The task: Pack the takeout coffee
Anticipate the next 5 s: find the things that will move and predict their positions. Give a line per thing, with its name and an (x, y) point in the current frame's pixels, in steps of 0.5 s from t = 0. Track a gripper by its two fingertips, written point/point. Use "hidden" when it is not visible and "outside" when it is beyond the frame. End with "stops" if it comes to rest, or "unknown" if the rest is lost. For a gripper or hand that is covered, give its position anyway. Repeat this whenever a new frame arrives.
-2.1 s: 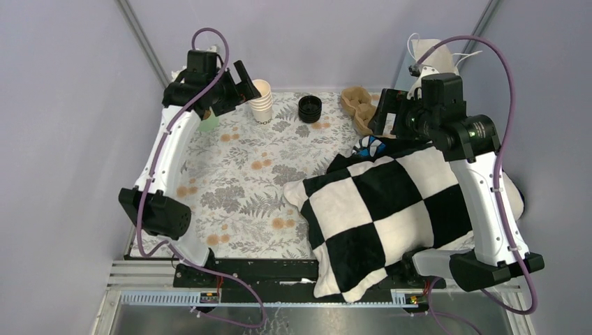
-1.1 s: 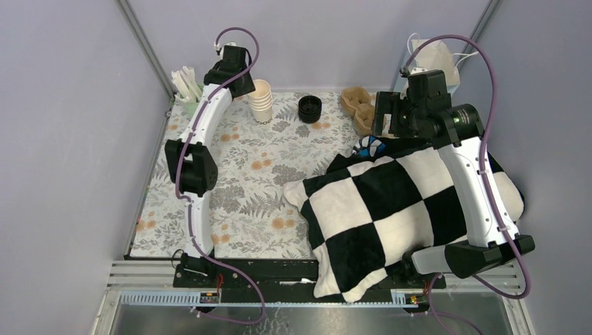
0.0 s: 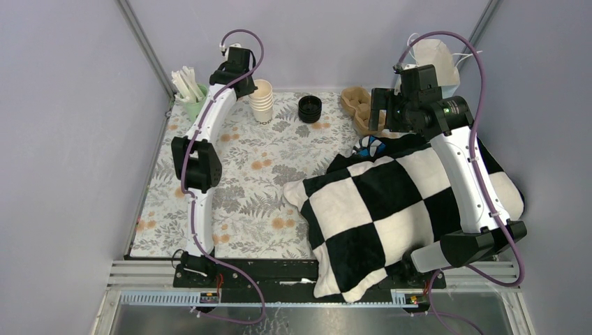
white paper cup: (261, 96) (259, 94) (260, 91) (261, 90) (256, 88) (237, 83) (185, 123) (177, 148) (192, 152) (205, 155) (212, 159)
robot's left gripper: (246, 90)/(247, 90) (246, 87)/(246, 87) (239, 90)/(239, 90) (245, 87)/(245, 87) (243, 79)/(243, 79) (227, 65)/(227, 65) (164, 139)/(164, 139) (163, 150)/(163, 150) (185, 155)/(185, 155) (189, 158)/(189, 158) (198, 157)/(198, 157)
robot's right gripper: (370, 125)/(400, 126) (370, 124)/(400, 125) (370, 124)/(400, 125) (369, 124)/(399, 125) (368, 124)/(398, 125) (355, 131)/(384, 130) (339, 147)/(368, 140) (346, 143)/(376, 135) stops

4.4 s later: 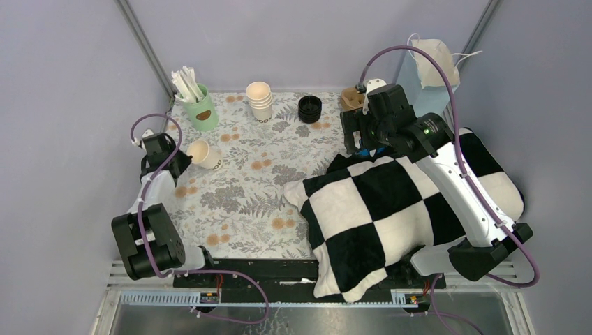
white paper cup: (204, 155) (209, 158) (226, 163) (228, 168) (229, 173) (229, 178) hidden hidden hidden hidden hidden
robot's left gripper: (189, 159)/(189, 159) (195, 157)/(195, 157) (213, 160)/(213, 160) (214, 173)/(215, 172) (217, 140)/(240, 131) (285, 114)/(307, 112) (294, 103)/(309, 101) (293, 103)/(304, 101) stops
robot's right gripper: (346, 143)/(376, 135) (346, 143)/(376, 135) (346, 143)/(376, 135) (346, 143)/(375, 135) (346, 143)/(376, 135) (358, 141)/(390, 134) (372, 150)/(404, 142) (378, 148)/(411, 139) stops

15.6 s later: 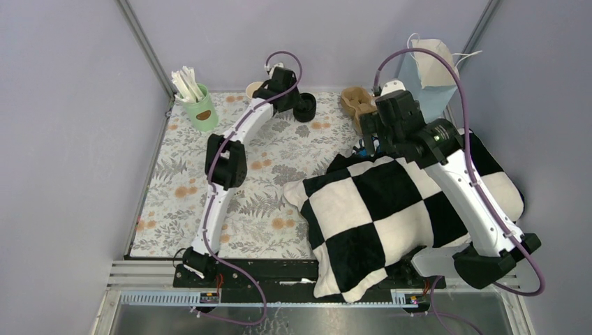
black cup lid: (304, 103) (304, 103) (304, 103) (304, 103) (304, 103) (304, 103) (304, 102) (304, 101) (303, 94) (290, 99) (296, 97)
robot's left gripper: (288, 106)/(299, 101) (263, 97)/(287, 87) (240, 123)/(268, 116) (231, 131)/(260, 125) (230, 133)/(259, 127) (230, 133)/(259, 127) (230, 133)/(259, 127) (230, 133)/(259, 128) (231, 133)/(260, 127) (243, 121)/(269, 112) (277, 107)/(288, 92)
robot's right gripper: (372, 142)/(404, 134) (326, 115)/(353, 115) (307, 107)/(327, 106) (305, 100)/(321, 100) (309, 99)/(318, 99) (311, 102)/(318, 102) (314, 100)/(317, 100) (314, 100)/(317, 100) (314, 94)/(316, 95) (295, 104)/(297, 105) (295, 106)/(295, 108)

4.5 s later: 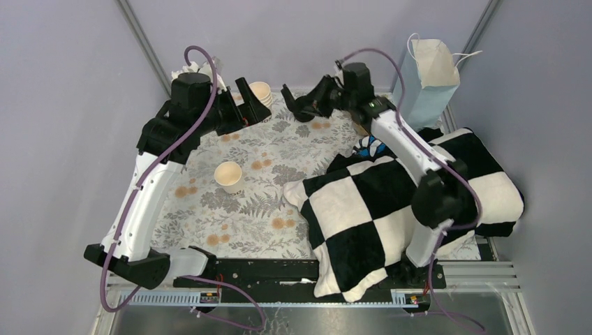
black cup lid: (290, 99) (297, 97) (294, 97) (294, 97) (288, 101) (265, 122) (231, 164) (228, 170) stops
robot's left gripper: (244, 121)/(270, 111) (277, 106)/(288, 91) (286, 104)/(296, 89) (287, 104)/(298, 90) (286, 105)/(296, 93) (238, 129)/(256, 118) (219, 163)/(240, 158) (215, 170)/(236, 167) stops
robot's right gripper: (295, 106)/(296, 107) (295, 106)/(295, 108) (291, 107)/(291, 109) (289, 108)/(289, 110) (288, 108)/(289, 113) (309, 133)/(328, 145) (326, 146)/(349, 145) stops

